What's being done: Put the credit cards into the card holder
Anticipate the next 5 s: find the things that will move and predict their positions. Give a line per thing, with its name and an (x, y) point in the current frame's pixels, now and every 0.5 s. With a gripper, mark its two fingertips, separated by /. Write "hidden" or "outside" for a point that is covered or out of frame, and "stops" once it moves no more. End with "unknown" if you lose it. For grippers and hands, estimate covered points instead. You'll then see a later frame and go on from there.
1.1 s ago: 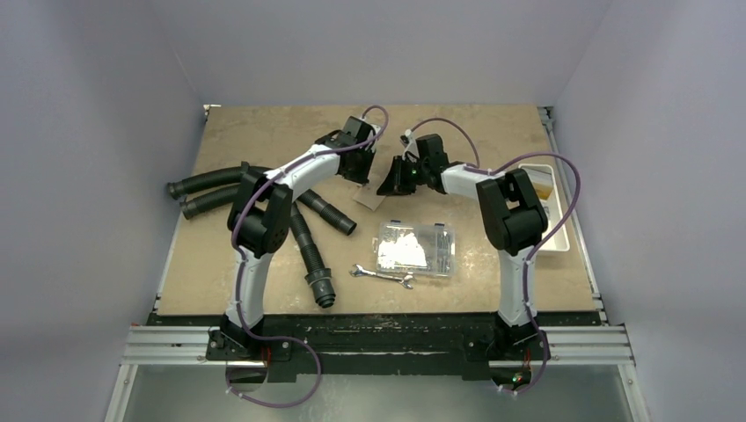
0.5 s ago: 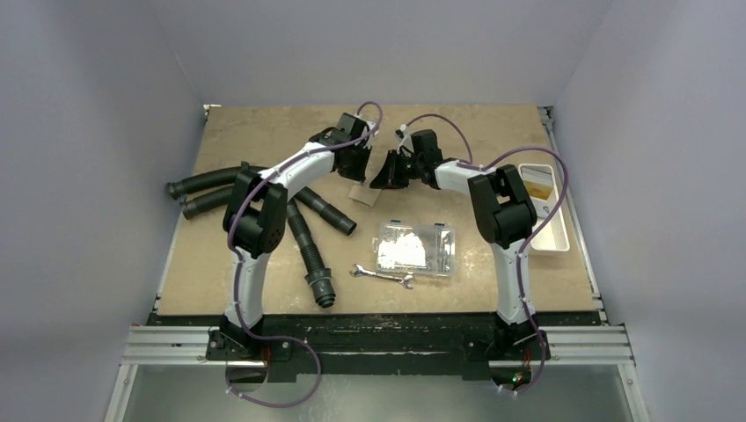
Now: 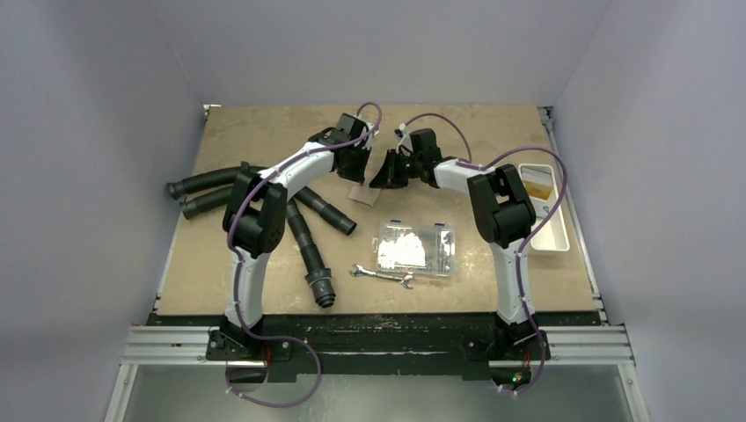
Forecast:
robot's left gripper: (362, 181)/(364, 182) (362, 183)/(364, 183) (363, 184)/(364, 184) (363, 185)/(365, 185) (363, 186)/(365, 186) (363, 188)/(364, 189) (363, 190)/(365, 190) (367, 189)/(368, 189) (359, 187)/(373, 189) (336, 154)/(358, 157) (331, 155)/(354, 157)
robot's right gripper: (371, 186)/(372, 186) (370, 185)/(371, 186) (370, 185)/(371, 186) (370, 185)/(371, 186) (370, 185)/(371, 186) (370, 185)/(371, 186) (370, 185)/(371, 186) (370, 185)/(371, 186) (374, 180)/(383, 182) (367, 182)/(388, 188) (354, 186)/(364, 190)

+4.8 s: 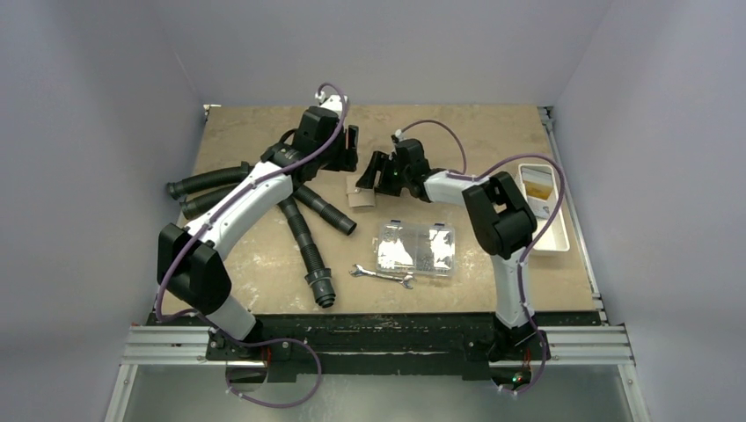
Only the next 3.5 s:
beige card holder: (361, 191) (339, 195) (348, 201) (350, 204) hidden hidden hidden hidden
robot's left gripper: (334, 156)/(356, 159) (333, 166)/(354, 167) (344, 197)/(366, 204) (332, 194)/(344, 199) (285, 147)/(295, 149) (251, 132)/(264, 134) (257, 106)/(283, 106) (284, 82)/(316, 79)
robot's right gripper: (358, 184)/(375, 189) (348, 170)/(367, 180) (412, 175)/(436, 181) (408, 195)/(429, 201) (412, 202)/(435, 206) (420, 207)/(445, 210) (442, 197)/(473, 199) (497, 157)/(536, 162)

